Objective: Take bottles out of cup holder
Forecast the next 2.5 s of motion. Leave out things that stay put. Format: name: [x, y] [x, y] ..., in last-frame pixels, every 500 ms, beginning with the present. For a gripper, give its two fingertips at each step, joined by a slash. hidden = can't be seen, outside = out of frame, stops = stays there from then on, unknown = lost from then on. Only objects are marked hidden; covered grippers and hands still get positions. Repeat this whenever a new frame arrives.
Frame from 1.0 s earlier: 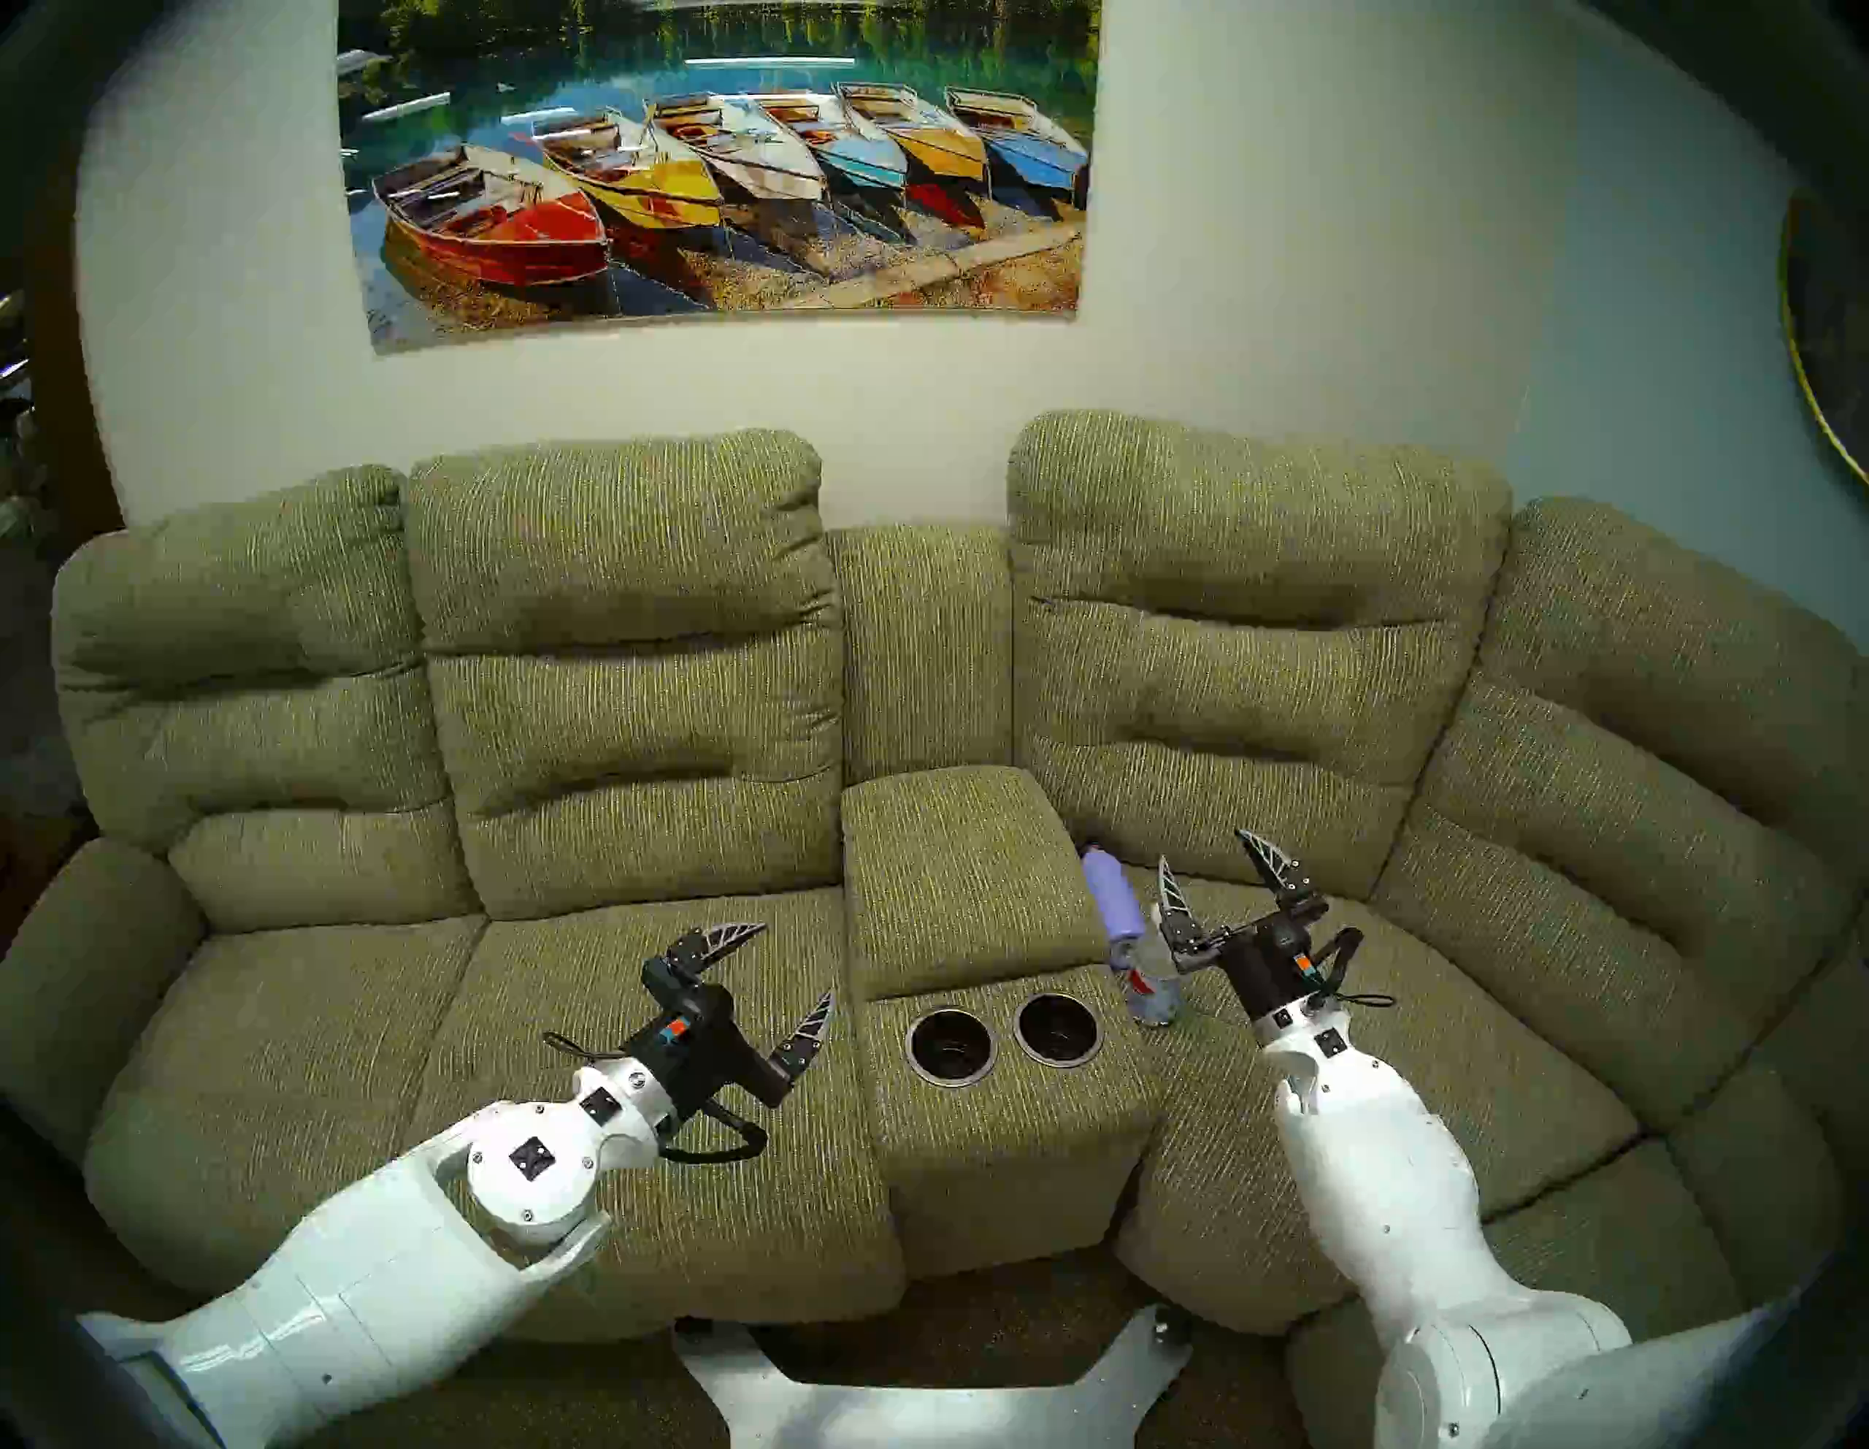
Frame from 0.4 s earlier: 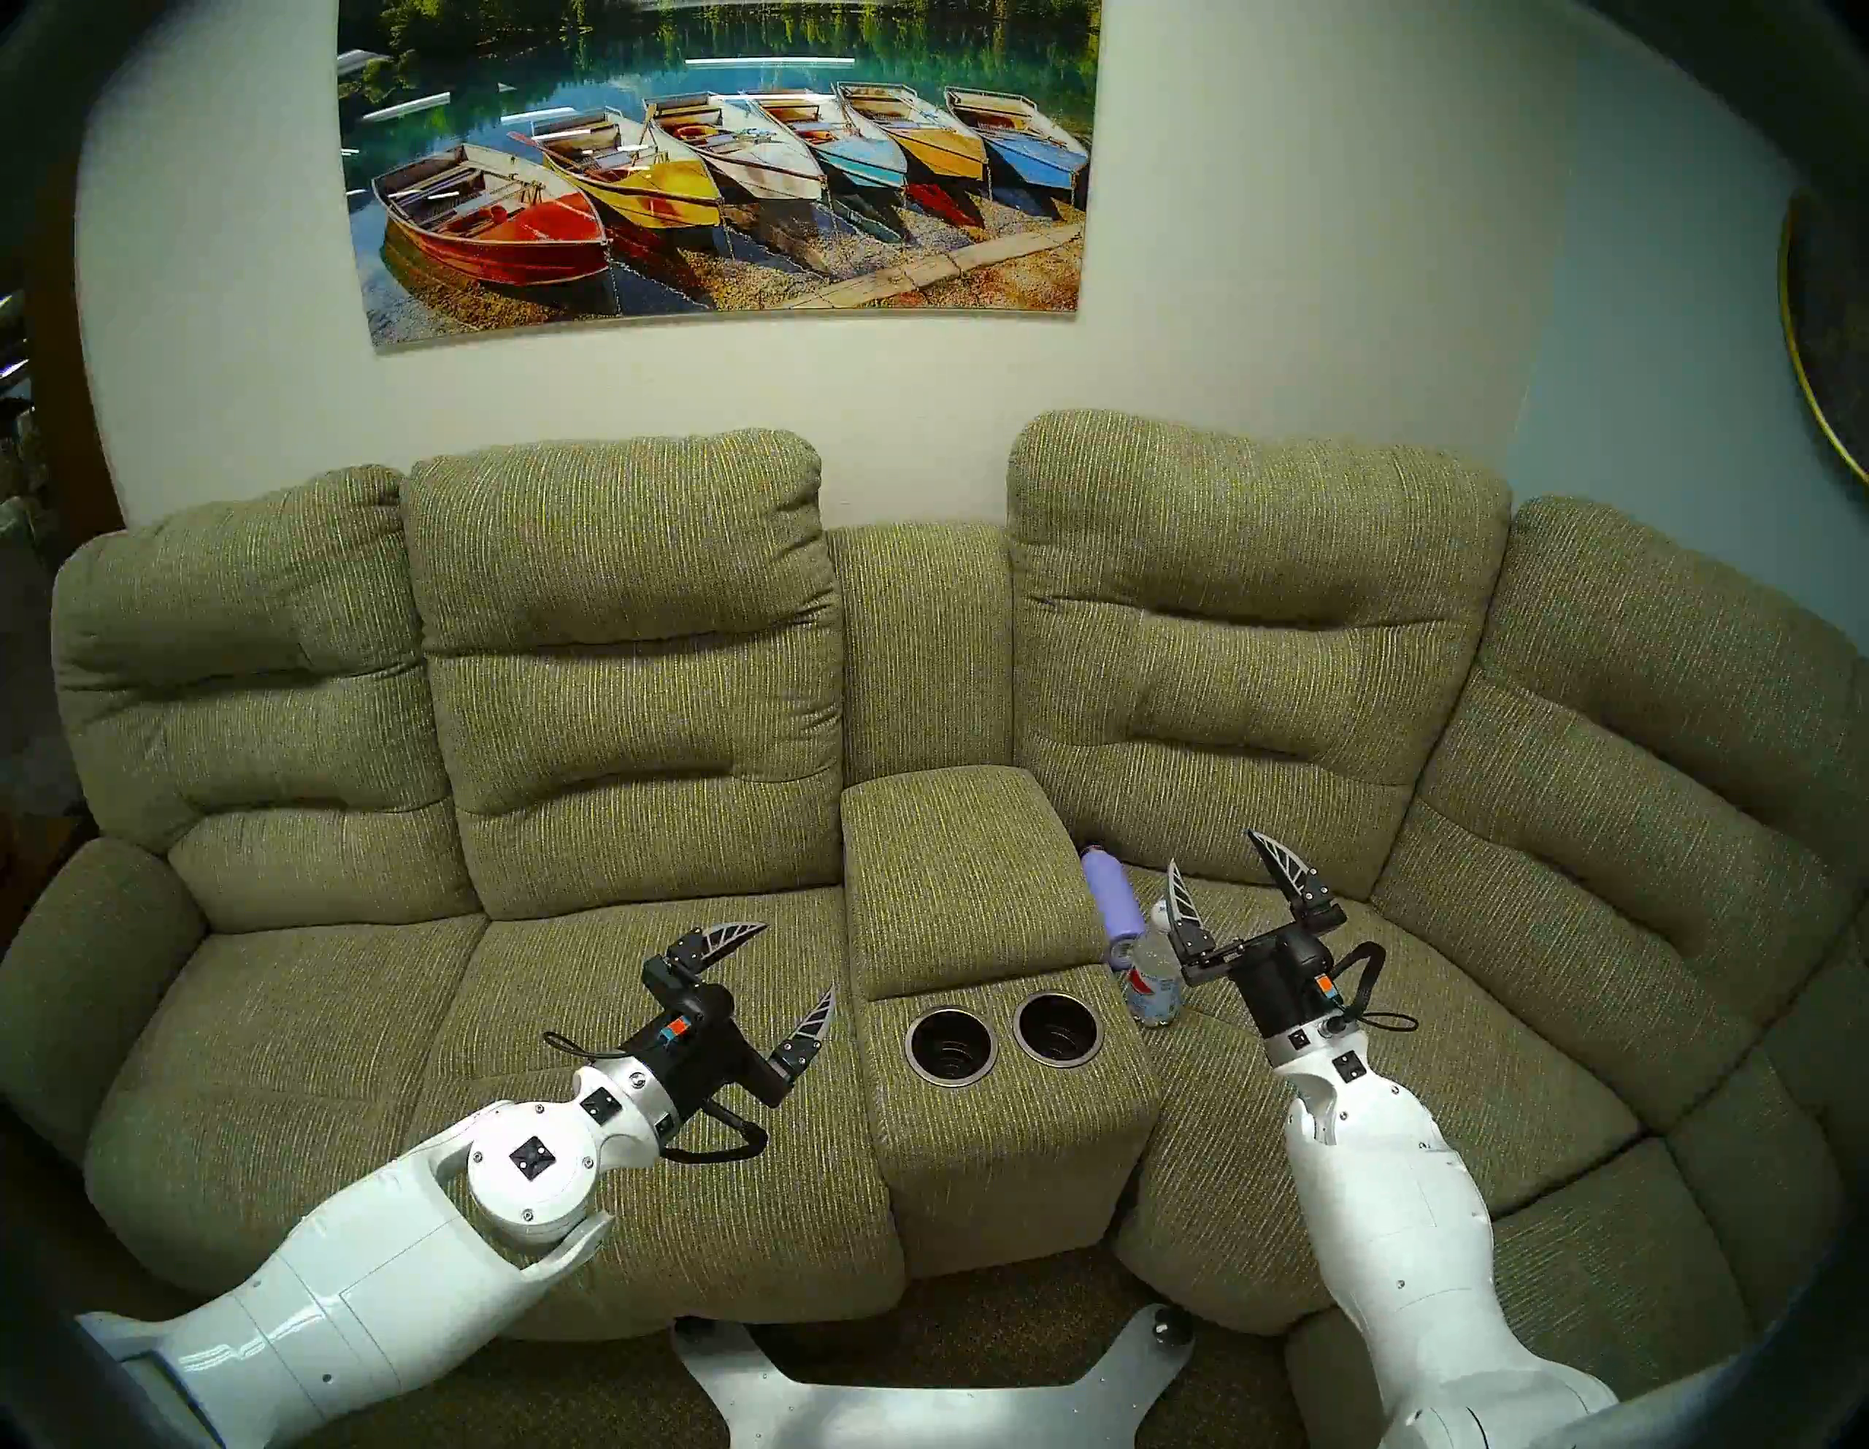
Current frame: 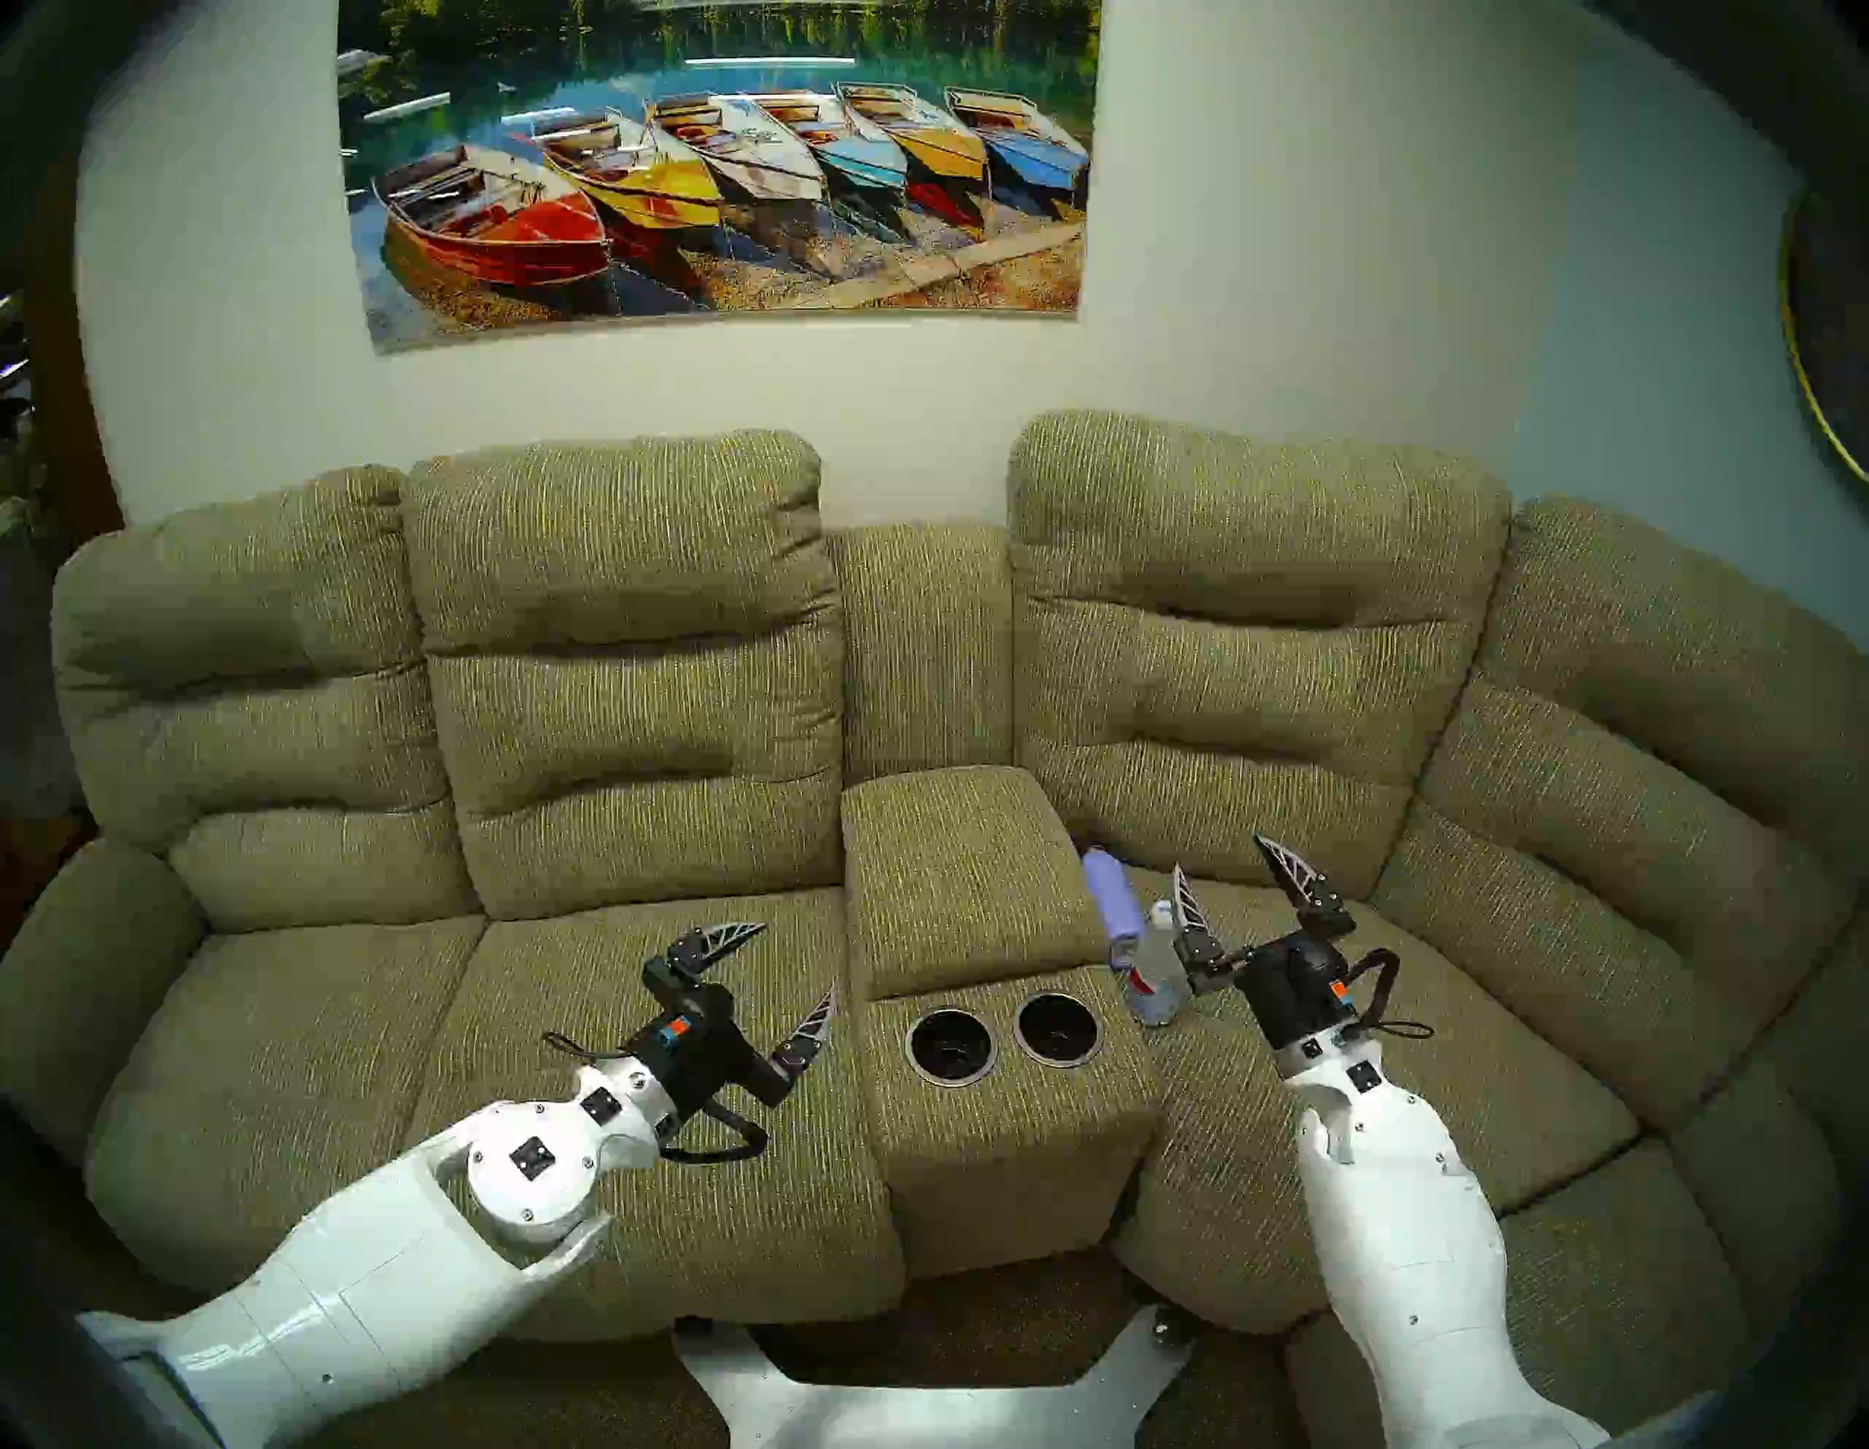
robot's right gripper: [1254, 837]/[1177, 866] [1258, 845]/[1182, 874] [1262, 855]/[1185, 882] [1270, 868]/[1192, 891] [1273, 880]/[1193, 902] unknown

